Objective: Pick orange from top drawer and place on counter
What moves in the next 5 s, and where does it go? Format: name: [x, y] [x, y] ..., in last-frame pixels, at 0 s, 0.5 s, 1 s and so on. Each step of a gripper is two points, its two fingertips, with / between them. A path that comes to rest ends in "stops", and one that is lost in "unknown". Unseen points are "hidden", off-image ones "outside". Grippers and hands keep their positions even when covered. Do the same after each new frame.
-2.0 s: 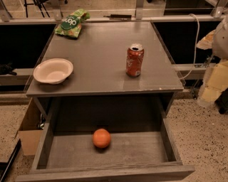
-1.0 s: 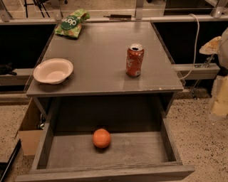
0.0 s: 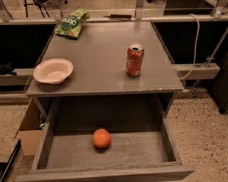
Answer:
robot gripper: outside [208, 34]/[227, 116] [208, 34]/[227, 116] [208, 34]/[227, 116] [208, 34]/[227, 116] [203, 33]/[227, 114] [187, 31]/[223, 110] [141, 30]/[176, 88] [124, 26]/[159, 77] [111, 31]/[149, 79] [94, 54]/[140, 94]

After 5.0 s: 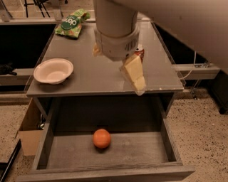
robot gripper: [94, 54]/[140, 94] [101, 73]/[153, 113] [107, 80]/[161, 123] [114, 86]/[163, 127] [121, 92]/[165, 131] [121, 96]/[163, 131] [105, 93]/[151, 123] [105, 95]/[151, 124] [103, 98]/[149, 127] [101, 101]/[146, 129] [89, 110]/[133, 132]

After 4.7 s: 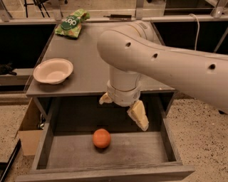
robot gripper: [100, 102]/[145, 130] [84, 113]/[127, 132] [78, 117]/[122, 133] [78, 121]/[121, 138] [78, 123]/[121, 139] [78, 121]/[121, 140] [77, 124]/[119, 142] [76, 129]/[117, 144] [76, 132]/[117, 148] [74, 135]/[115, 148] [77, 136]/[116, 148]

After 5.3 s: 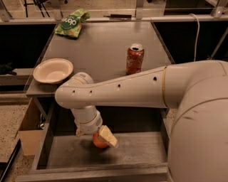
orange: [102, 138] [102, 138] [102, 138] [102, 138] [102, 138] [103, 138] [103, 138] [108, 136] [114, 135] [122, 134] [135, 133]
robot gripper: [78, 136]/[117, 147] [78, 137]/[117, 147] [80, 140]/[118, 148] [87, 143]/[110, 149] [90, 144]/[107, 150] [91, 145]/[107, 150] [91, 145]/[107, 150] [97, 143]/[112, 149] [103, 141]/[117, 148] [109, 141]/[125, 150] [119, 140]/[136, 152]

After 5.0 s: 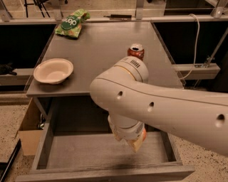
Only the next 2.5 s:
robot gripper: [119, 140]/[136, 152] [116, 135]/[129, 146] [114, 129]/[126, 139] [114, 126]/[124, 134] [115, 127]/[125, 135] [115, 128]/[126, 135]

